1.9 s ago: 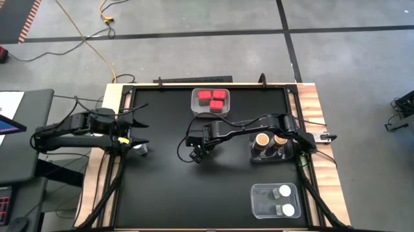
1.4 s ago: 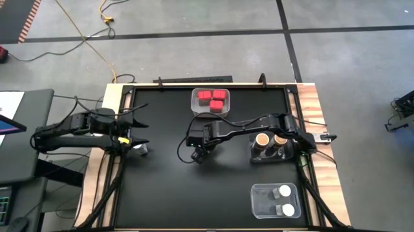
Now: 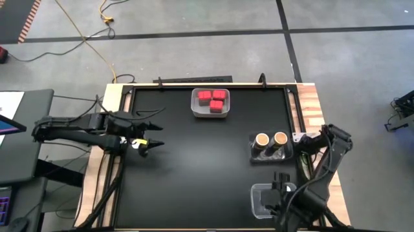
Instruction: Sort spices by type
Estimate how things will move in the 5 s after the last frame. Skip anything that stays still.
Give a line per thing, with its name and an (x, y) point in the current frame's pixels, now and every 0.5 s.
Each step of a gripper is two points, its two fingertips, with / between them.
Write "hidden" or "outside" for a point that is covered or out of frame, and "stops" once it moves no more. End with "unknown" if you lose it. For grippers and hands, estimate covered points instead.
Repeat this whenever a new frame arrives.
robot's right gripper: (269, 202)/(270, 189) (271, 211)/(270, 199) (269, 204)/(268, 193) (270, 200)/(268, 189) (269, 202)/(267, 190) (269, 202)/(267, 190) (270, 202)/(266, 190) (269, 199)/(267, 187) (269, 201)/(266, 185) (276, 196)/(273, 177) (258, 187)/(263, 170)

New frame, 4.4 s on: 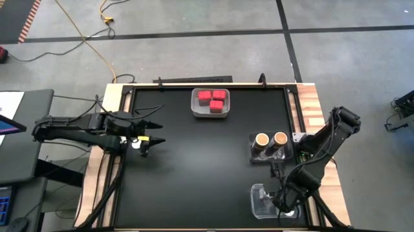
clear spice jar with white cap: (140, 148) (140, 148) (140, 148) (140, 148) (140, 148) (140, 148) (140, 148) hidden (155, 148) hidden (193, 179)
robot's left gripper: (163, 128)/(165, 141) (162, 126)/(164, 139) (151, 130)/(157, 141) (144, 130)/(149, 143) (137, 137)/(139, 151) (136, 139)/(138, 152) (137, 142)/(139, 151) (137, 144)/(140, 151) (151, 156)/(158, 160) (180, 176)/(188, 179) (186, 180)/(194, 183)
robot's right gripper: (274, 198)/(271, 179) (266, 195)/(268, 176) (233, 155)/(247, 148) (208, 148)/(221, 140) (201, 146)/(213, 139) (200, 146)/(212, 139) (200, 147)/(212, 138) (200, 147)/(212, 137) (210, 158)/(219, 144) (227, 169)/(233, 153) (233, 178)/(238, 161)

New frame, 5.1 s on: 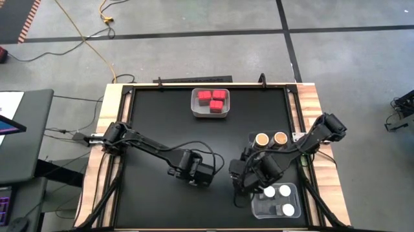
robot's left gripper: (186, 179)/(194, 182) (185, 177)/(197, 181) (182, 176)/(195, 182) (181, 159)/(187, 174) (173, 156)/(172, 172) (153, 155)/(147, 169) (150, 153)/(144, 168) stops
robot's right gripper: (233, 179)/(238, 162) (234, 180)/(238, 162) (234, 179)/(238, 162) (226, 177)/(232, 161) (213, 168)/(226, 158) (193, 171)/(209, 171) (185, 175)/(201, 177) (186, 171)/(202, 173) (181, 176)/(197, 178) (183, 177)/(196, 179) (187, 177)/(199, 177)

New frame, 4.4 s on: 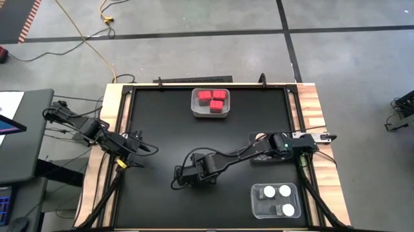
robot's right gripper: (182, 176)/(197, 179) (185, 178)/(197, 178) (201, 177)/(210, 168) (229, 187)/(222, 175) (235, 188)/(226, 178) (231, 194)/(223, 183) (234, 190)/(226, 179) (235, 190)/(225, 175) (223, 183)/(218, 164) (221, 188)/(225, 169) (224, 190)/(227, 172)

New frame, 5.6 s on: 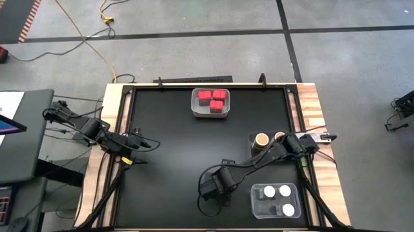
robot's right gripper: (224, 191)/(227, 174) (226, 190)/(228, 176) (234, 185)/(235, 174) (257, 178)/(261, 168) (263, 206)/(264, 193) (270, 221)/(270, 208) (273, 218)/(273, 206) (273, 214)/(273, 202) (270, 214)/(270, 202) (270, 214)/(269, 201) (268, 217)/(268, 205)

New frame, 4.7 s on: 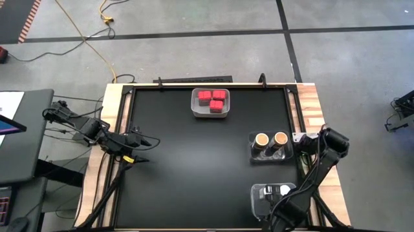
robot's left gripper: (151, 147)/(148, 161) (151, 147)/(148, 161) (151, 147)/(148, 161) (151, 147)/(148, 161) (151, 147)/(149, 161) (151, 147)/(149, 161) (152, 147)/(149, 161) (158, 140)/(154, 157) (167, 130)/(166, 146) (161, 127)/(161, 141) (162, 131)/(162, 145)
robot's right gripper: (269, 216)/(268, 204) (269, 216)/(268, 204) (271, 215)/(270, 202) (272, 216)/(271, 201) (278, 212)/(275, 195) (231, 194)/(233, 179) (204, 168)/(208, 155) (219, 160)/(221, 147) (235, 152)/(237, 138) (243, 153)/(244, 140) (246, 153)/(247, 140)

